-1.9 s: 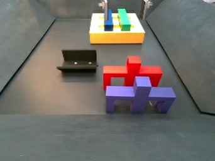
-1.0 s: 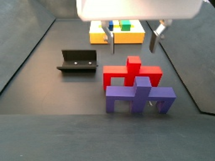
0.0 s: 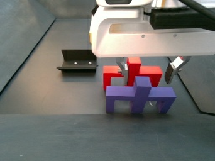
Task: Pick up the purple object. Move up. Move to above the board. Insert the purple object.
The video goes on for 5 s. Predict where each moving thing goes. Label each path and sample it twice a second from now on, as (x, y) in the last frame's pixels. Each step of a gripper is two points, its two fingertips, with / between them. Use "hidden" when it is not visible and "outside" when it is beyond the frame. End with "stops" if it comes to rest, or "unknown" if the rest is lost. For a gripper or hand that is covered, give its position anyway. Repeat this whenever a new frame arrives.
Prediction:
purple three-legged block: (140, 95) (142, 94) (144, 94) (145, 93) (146, 91) (148, 87) (154, 65) (167, 16) (146, 3) hidden hidden
gripper: (126, 80)/(165, 80) (126, 86)/(163, 85) (135, 87)/(151, 87) (137, 84)/(154, 84) (139, 85)/(156, 85) (138, 82)/(154, 81) (144, 56)/(163, 56) outside outside outside outside

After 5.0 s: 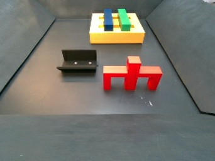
purple three-legged block: hidden hidden hidden (116, 1) (116, 3) (117, 5) (117, 6) (117, 7) stops
gripper: outside outside outside outside outside outside outside outside (111, 0)/(119, 0) stops

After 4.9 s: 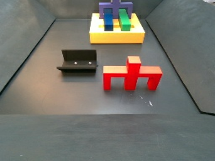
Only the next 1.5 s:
gripper: (111, 1)/(119, 1) (112, 1)/(119, 1) (111, 1)/(118, 1) (110, 6)/(118, 6)

